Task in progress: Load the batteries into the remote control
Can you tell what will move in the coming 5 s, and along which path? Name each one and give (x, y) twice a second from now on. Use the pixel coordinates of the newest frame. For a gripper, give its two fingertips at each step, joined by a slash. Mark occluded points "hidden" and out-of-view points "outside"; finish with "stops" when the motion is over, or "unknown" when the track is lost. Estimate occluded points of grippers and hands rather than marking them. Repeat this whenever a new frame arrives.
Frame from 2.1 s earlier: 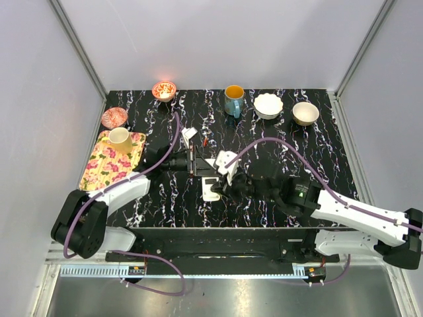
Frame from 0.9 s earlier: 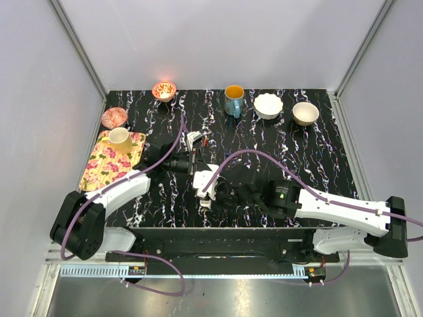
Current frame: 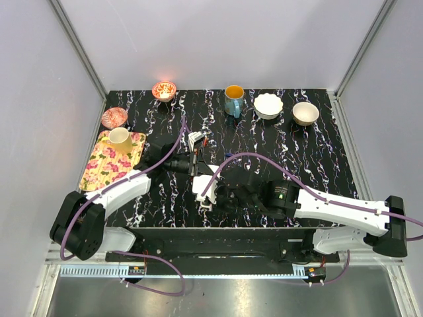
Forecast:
white remote control: (209, 187) (209, 186) (209, 185) (209, 184) (209, 184) (209, 186) (210, 186) (210, 184) (210, 184) (212, 179) (212, 172)
robot's left gripper: (219, 182)/(220, 181) (219, 182)/(220, 181) (219, 181)/(220, 180) (219, 181)/(220, 180) (219, 180)/(220, 180) (219, 181)/(220, 180) (219, 181)/(220, 180) (219, 181)/(220, 180) (220, 180)/(220, 179) (220, 175)/(221, 174) (219, 164)/(219, 163)
robot's right gripper: (204, 201)/(204, 201) (203, 202)/(203, 202) (203, 202)/(203, 201) (204, 202)/(204, 198) (205, 201)/(205, 199) (205, 202)/(206, 200) (207, 204)/(207, 200) (207, 206)/(208, 198) (208, 206)/(210, 193) (212, 174)/(228, 159) (210, 185)/(230, 174)

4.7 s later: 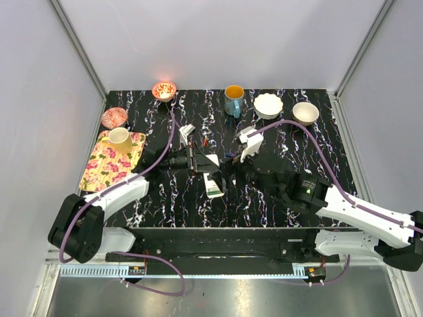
white remote control: (213, 176) (212, 170) (212, 168) (212, 168) (212, 168) (212, 168) stops
robot's left gripper: (220, 170)/(221, 169) (219, 162)/(219, 161) (218, 161)/(219, 160) (218, 161)/(219, 160) (218, 161)/(219, 160) (218, 161)/(218, 160) (218, 161)/(218, 159) (218, 160)/(218, 159) stops
robot's right gripper: (211, 173)/(232, 161) (210, 189)/(229, 178) (210, 190)/(229, 181) (209, 184)/(227, 177) (209, 185)/(225, 178) (210, 185)/(224, 179) (211, 183)/(222, 180) (213, 183)/(222, 179) (212, 182)/(221, 179) stops

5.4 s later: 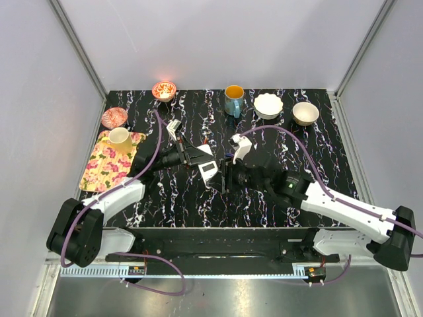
robot's left gripper: (215, 158)/(215, 157) (214, 158)/(214, 157) (214, 159)/(215, 157) (215, 159)/(215, 158) (215, 159)/(215, 158) (215, 159)/(215, 158) (214, 157)/(215, 156) (209, 152)/(210, 151) stops
robot's right gripper: (208, 183)/(217, 180) (207, 184)/(217, 180) (208, 183)/(217, 180) (209, 183)/(219, 180) (208, 184)/(222, 180) (207, 185)/(222, 181) (212, 177)/(227, 174) (215, 175)/(228, 179) (210, 173)/(217, 175) stops

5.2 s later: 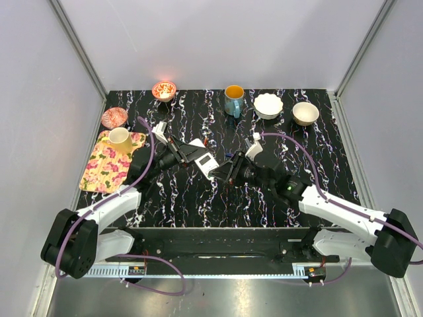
white remote control: (205, 160) (204, 159) (199, 160) (200, 163) (202, 166) (202, 167) (202, 165) (205, 164) (205, 165) (202, 165) (195, 172)
green battery: hidden hidden hidden (207, 179) (207, 183) (207, 183) (207, 181) (210, 181) (210, 182) (208, 181) (201, 188)
robot's left gripper: (208, 151)/(208, 149) (208, 150)/(208, 148) (209, 151)/(209, 150) (211, 154)/(211, 153) (214, 160)/(214, 159) (215, 160)/(215, 159) (216, 162)/(215, 160) (214, 164)/(214, 162) (214, 164)/(214, 164) (211, 163)/(211, 163) (203, 172)/(203, 171)
robot's right gripper: (210, 173)/(214, 174) (211, 172)/(214, 173) (207, 174)/(207, 174) (206, 176)/(211, 177) (208, 176)/(212, 177) (205, 180)/(206, 180) (207, 179)/(207, 179) (210, 178)/(210, 178) (210, 179)/(211, 179) (217, 174)/(227, 172) (244, 179)/(265, 182)

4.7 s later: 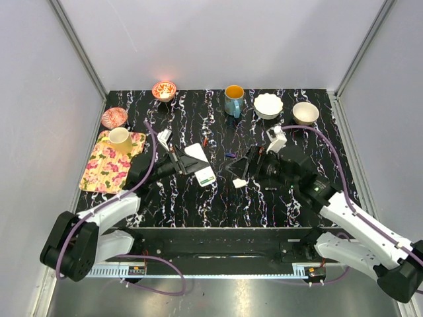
white remote control: (200, 164) (192, 176) (190, 179) (190, 178) (189, 179) (187, 180) stops
green battery: (206, 180) (199, 192) (198, 195) (197, 194) (196, 194) (195, 195) stops
red-orange battery: (206, 141) (206, 141) (206, 141) (206, 141) (206, 141) (206, 141) (206, 142) (212, 145) (220, 149) (228, 152) (230, 166)
robot's left gripper: (209, 164)/(209, 163) (200, 175)/(200, 175) (199, 178)/(199, 177) (199, 177)/(199, 176) (197, 178)/(197, 177) (194, 178)/(194, 177) stops
robot's right gripper: (228, 167)/(244, 167) (252, 178)/(273, 181) (259, 181)/(278, 185) (244, 167)/(262, 169) (222, 151)/(235, 151) (203, 131)/(213, 132) (206, 140)/(214, 140) (205, 145)/(211, 145) (214, 145)/(214, 145) (233, 153)/(233, 153) (236, 171)/(236, 171)

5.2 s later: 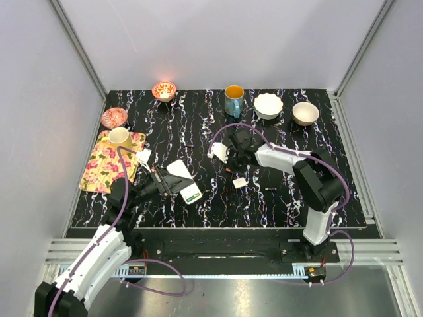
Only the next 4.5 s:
robot's right gripper: (233, 170)/(233, 170) (232, 174)/(234, 165) (227, 145)/(236, 137) (228, 151)/(247, 156) (225, 163)/(242, 168) (226, 167)/(241, 170) (227, 168)/(241, 170) (227, 168)/(240, 170) (229, 169)/(239, 171) (235, 173)/(245, 173)

